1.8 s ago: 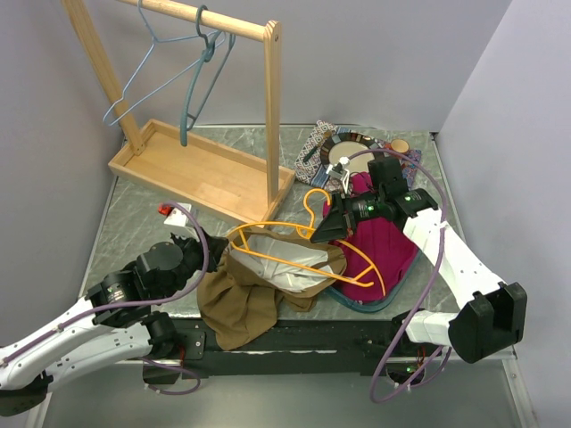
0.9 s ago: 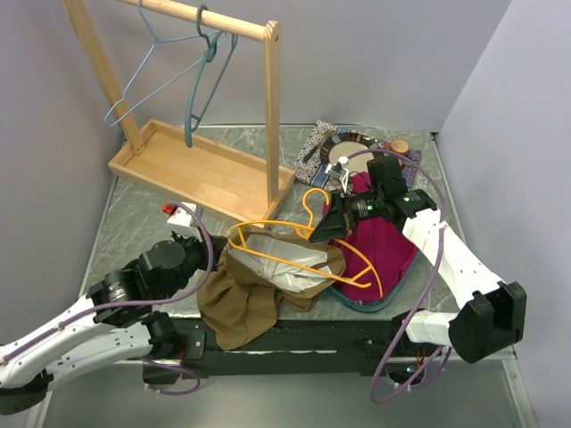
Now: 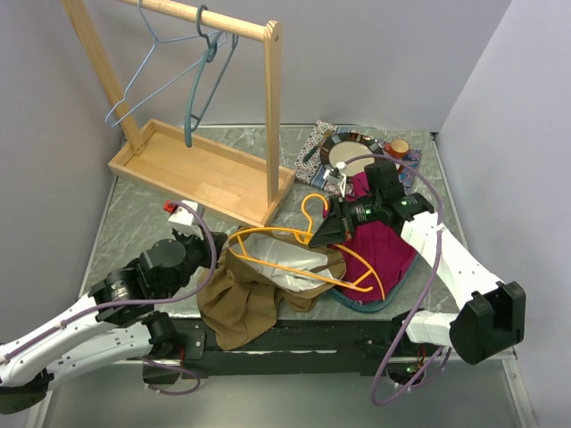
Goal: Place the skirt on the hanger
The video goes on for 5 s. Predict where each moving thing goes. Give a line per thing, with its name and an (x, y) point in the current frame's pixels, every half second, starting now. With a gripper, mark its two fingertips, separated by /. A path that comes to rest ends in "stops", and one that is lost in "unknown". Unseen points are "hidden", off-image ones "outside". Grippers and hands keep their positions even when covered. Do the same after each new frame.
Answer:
orange plastic hanger: (306, 251) (309, 247) (311, 244) (310, 241) (308, 238) (310, 225) (310, 227) (307, 238) (288, 235) (207, 180) (215, 129)
brown skirt: (263, 284) (263, 284) (264, 284) (264, 283) (265, 283) (266, 278) (267, 278) (267, 282) (263, 280) (238, 253) (233, 223)
robot's left gripper: (225, 234)/(225, 234) (228, 236)/(228, 236) (232, 238)/(232, 238) (237, 241)/(237, 241) (226, 240)/(226, 240) (226, 240)/(245, 250) (219, 191)/(244, 220) (279, 230)/(288, 259) (263, 246)/(264, 248) (178, 204)/(180, 205) (212, 140)/(214, 140)
robot's right gripper: (308, 245)/(308, 244) (310, 242)/(310, 241) (312, 238)/(312, 238) (311, 234)/(311, 233) (312, 233)/(312, 232) (315, 220)/(315, 219) (322, 216)/(322, 213) (318, 234)/(317, 230) (311, 242)/(308, 212) (347, 191)/(359, 166) (347, 221)/(353, 204)

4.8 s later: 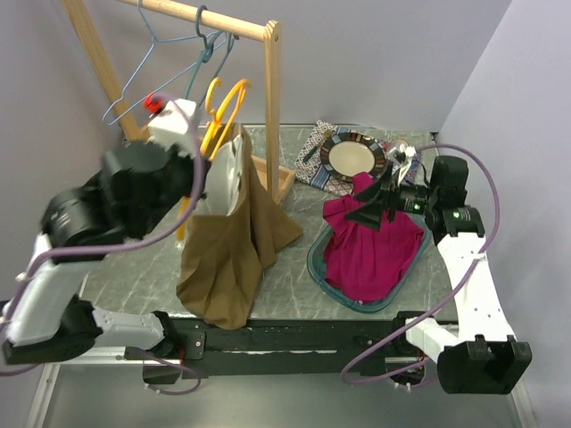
orange plastic hanger: (211, 143) (222, 100) (226, 78) (198, 69) (175, 62) (177, 62) (186, 68) stops
brown skirt: (231, 230) (237, 206) (239, 190) (225, 179) (199, 166) (185, 160) (190, 165) stops
magenta pleated skirt: (369, 243) (369, 243) (369, 243) (369, 243) (369, 243) (369, 243) (369, 243) (369, 243) (369, 243) (369, 243) (368, 219)
teal plastic hanger: (205, 76) (205, 76) (205, 76) (179, 70) (155, 65) (152, 64) (157, 64) stops
robot's left gripper: (205, 160)/(207, 160) (214, 108)/(216, 108) (236, 80)/(238, 80) (201, 73)/(203, 72) (159, 59)/(161, 58) (188, 59)/(190, 59) (184, 67)/(203, 62) (132, 90)/(168, 83) (179, 213)/(205, 213) (188, 228)/(211, 230) (194, 228)/(216, 233)
robot's right gripper: (345, 214)/(353, 197) (350, 226)/(354, 207) (351, 227)/(355, 207) (351, 228)/(355, 207) (351, 228)/(354, 208) (351, 228)/(354, 208) (351, 228)/(354, 208) (357, 224)/(364, 204) (357, 219)/(379, 204) (363, 215)/(367, 214) (378, 144)/(378, 144)

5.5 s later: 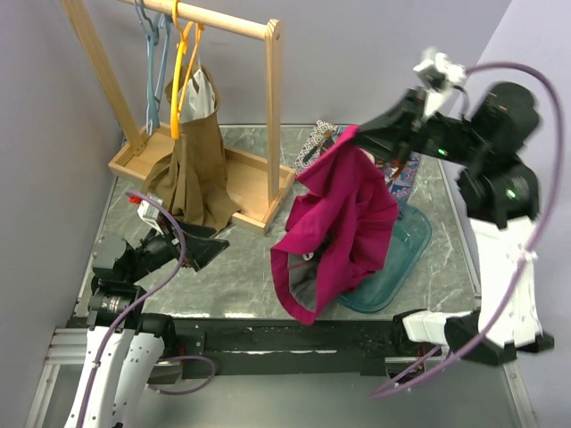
magenta pleated skirt: (336, 226) (302, 246) (300, 253) (299, 256) (299, 255) (289, 252) (248, 261) (239, 285) (247, 293) (243, 293) (240, 292)
robot's left gripper: (215, 229)/(228, 241) (218, 235)/(230, 245) (205, 253)/(223, 247) (232, 277)/(256, 273) (227, 275)/(252, 271) (231, 267)/(231, 267) (160, 214)/(160, 214) (184, 236)/(184, 236) (210, 246)/(210, 245) (171, 227)/(194, 219) (120, 84)/(155, 71)
robot's right gripper: (344, 134)/(344, 134) (261, 182)/(261, 182) (255, 209)/(270, 191) (320, 316)/(302, 285) (305, 318)/(291, 299) (283, 296)/(283, 296) (260, 209)/(260, 209) (283, 244)/(283, 244) (297, 237)/(298, 233) (315, 260)/(317, 228) (319, 263)/(321, 232)

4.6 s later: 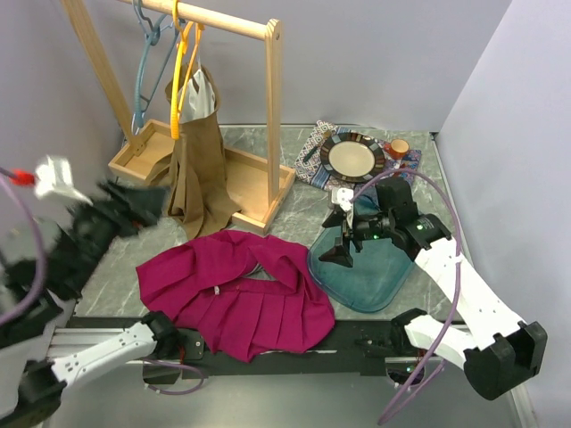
teal plastic hanger: (152, 64) (153, 64) (153, 64) (154, 64) (155, 63) (155, 61) (147, 66) (131, 86) (115, 129) (114, 176) (122, 191)
light blue wire hanger: (153, 65) (153, 65) (153, 65) (154, 65) (154, 65) (152, 65) (153, 65) (144, 63) (141, 60) (142, 59) (149, 60)
robot's left gripper: (145, 192)/(171, 183) (120, 70)/(148, 58) (124, 63)/(141, 56) (137, 78)/(150, 73) (147, 82)/(153, 79) (156, 76)/(158, 76) (144, 72)/(146, 72) (142, 112)/(144, 112) (128, 179)/(130, 178) (127, 230)/(129, 230) (127, 252)/(129, 253)
robot's right gripper: (318, 258)/(321, 227) (320, 263)/(322, 232) (321, 265)/(321, 234) (321, 266)/(321, 235) (321, 266)/(321, 235) (322, 267)/(322, 236) (322, 267)/(322, 237) (322, 267)/(322, 237) (327, 274)/(325, 243) (334, 252)/(333, 217) (333, 237)/(335, 200)

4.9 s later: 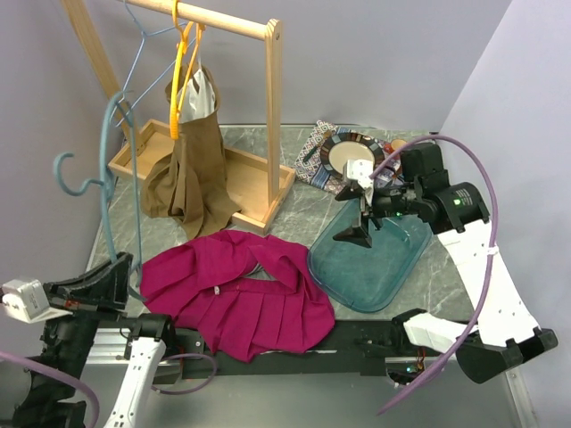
teal plastic hanger: (114, 190) (185, 201) (219, 217) (253, 234) (282, 248) (287, 255) (296, 269) (307, 259) (342, 244) (345, 265) (331, 282)
robot's left gripper: (125, 251)/(128, 251) (169, 256)/(171, 258) (212, 251)/(213, 252) (230, 251)/(231, 252) (251, 265)/(251, 267) (253, 268)/(253, 270) (252, 272)/(252, 274) (216, 239)/(238, 252) (213, 266)/(239, 267) (233, 267)/(252, 271) (242, 257)/(253, 260)
robot's right gripper: (333, 237)/(335, 200) (339, 242)/(340, 199) (334, 241)/(332, 197) (319, 241)/(315, 199) (310, 247)/(304, 210) (308, 266)/(301, 239) (304, 263)/(304, 262) (315, 255)/(315, 252) (338, 240)/(339, 237) (349, 266)/(349, 263) (340, 284)/(340, 281)

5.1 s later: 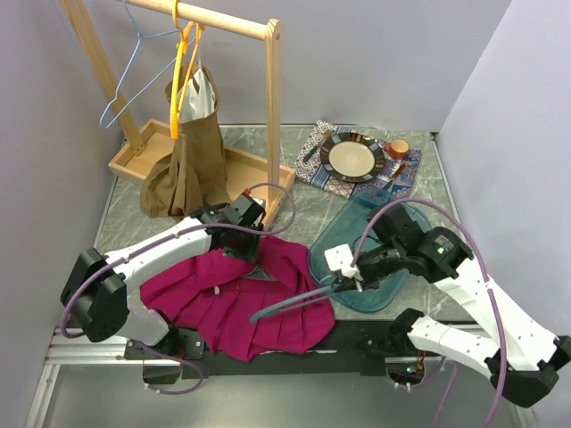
teal plastic hanger: (327, 286) (320, 267) (311, 257) (289, 260) (266, 264) (258, 257) (254, 252) (253, 249) (252, 249) (252, 254) (253, 259)
robot's left gripper: (240, 257)/(253, 260) (250, 250)/(250, 250) (252, 233)/(252, 233) (255, 212)/(255, 212) (245, 200)/(245, 200) (243, 202)/(254, 201) (174, 187)/(207, 191) (160, 214)/(189, 241) (185, 237)/(199, 265) (190, 249)/(195, 261) (203, 256)/(205, 263)
robot's right gripper: (334, 289)/(333, 286) (313, 272)/(312, 269) (309, 252)/(309, 249) (290, 249)/(291, 246) (264, 266)/(264, 263) (248, 255)/(249, 251) (246, 252)/(247, 249) (246, 247)/(247, 245) (245, 248)/(245, 246) (248, 255)/(248, 252) (250, 261)/(250, 258)

